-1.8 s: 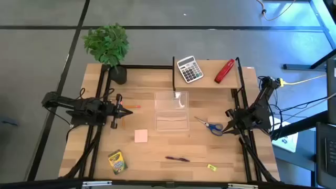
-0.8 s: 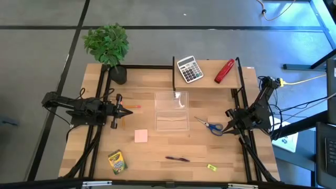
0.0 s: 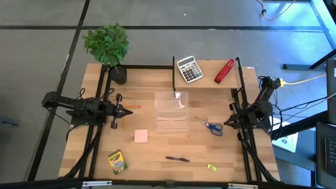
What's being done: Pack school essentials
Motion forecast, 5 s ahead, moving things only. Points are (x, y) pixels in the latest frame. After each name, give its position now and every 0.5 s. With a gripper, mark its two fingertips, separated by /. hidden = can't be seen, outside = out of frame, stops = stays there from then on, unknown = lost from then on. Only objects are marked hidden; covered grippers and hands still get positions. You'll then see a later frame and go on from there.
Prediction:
robot's left gripper: (133, 113)/(133, 113) (133, 113)/(133, 113) (133, 113)/(133, 113) (133, 113)/(133, 113) (129, 114)/(129, 114) (131, 113)/(131, 113) (140, 119)/(140, 119) (143, 121)/(143, 121) (144, 124)/(144, 124) stops
robot's right gripper: (224, 124)/(224, 123) (229, 119)/(229, 119) (230, 119)/(230, 119) (231, 126)/(231, 126) (226, 124)/(226, 124) (223, 120)/(223, 120) (223, 130)/(223, 129) (220, 134)/(221, 129) (217, 136)/(218, 131) stops

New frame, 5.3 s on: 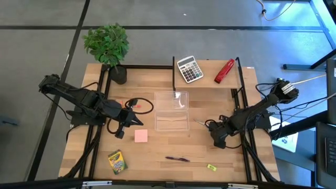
blue-handled scissors: (211, 127) (210, 127) (210, 126) (209, 126) (209, 125) (208, 124) (201, 123) (189, 122) (178, 121) (176, 122) (175, 122)
robot's left gripper: (143, 125)/(143, 125) (143, 125)/(143, 125) (143, 125)/(143, 125) (143, 125)/(143, 125) (143, 125)/(143, 125) (143, 125)/(143, 125) (146, 119)/(146, 119) stops
robot's right gripper: (216, 136)/(217, 131) (216, 133)/(216, 132) (215, 133)/(215, 132) (214, 133)/(214, 133) (214, 134)/(215, 134) (213, 133)/(213, 132) (201, 125)/(201, 124) (183, 123)/(183, 122) (182, 126)/(182, 125) stops

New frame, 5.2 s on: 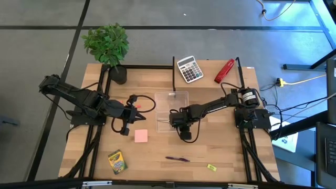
robot's left gripper: (146, 119)/(146, 119) (146, 119)/(146, 119) (138, 121)/(138, 121) (127, 138)/(127, 138) (121, 149)/(121, 149) (119, 163)/(119, 163) (113, 166)/(113, 166) (116, 165)/(116, 165) (116, 163)/(116, 163) (114, 163)/(114, 163) (114, 168)/(114, 168)
robot's right gripper: (182, 129)/(182, 125) (181, 129)/(181, 124) (180, 121)/(180, 116) (177, 127)/(176, 121) (178, 132)/(176, 127) (178, 132)/(175, 127) (178, 132)/(175, 127) (179, 136)/(176, 131) stops

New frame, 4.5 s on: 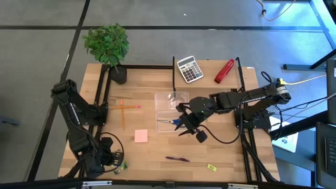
robot's left gripper: (114, 163)/(114, 163) (114, 168)/(114, 168) (112, 171)/(112, 171) (112, 172)/(112, 172) (108, 170)/(116, 166) (105, 171)/(121, 164) (106, 169)/(121, 162) (109, 167)/(124, 160) stops

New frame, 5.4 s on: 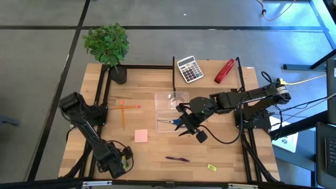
robot's left gripper: (113, 166)/(126, 158) (113, 166)/(126, 159) (113, 166)/(127, 159) (113, 164)/(127, 159) (113, 163)/(126, 158) (113, 162)/(125, 158) (113, 160)/(124, 158) (115, 156)/(126, 158) (118, 153)/(127, 158) stops

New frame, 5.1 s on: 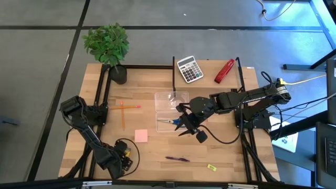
yellow and green crayon box: (121, 157) (121, 157) (123, 155) (125, 156) (137, 147) (151, 136) (162, 119) (167, 115) hidden hidden hidden
robot's left gripper: (117, 155)/(126, 161) (118, 154)/(127, 160) (121, 153)/(129, 159) (122, 153)/(130, 161) (132, 153)/(138, 162) (148, 136)/(151, 147) (161, 116)/(162, 128) (167, 113)/(167, 124) (169, 117)/(168, 127) (168, 118)/(167, 129) (168, 119)/(167, 130)
robot's right gripper: (178, 136)/(175, 131) (167, 111)/(167, 105) (170, 126)/(169, 120) (183, 138)/(180, 132) (188, 140)/(184, 135) (191, 140)/(188, 135) (192, 140)/(189, 134) (193, 139)/(189, 134) (191, 134)/(189, 128) stops

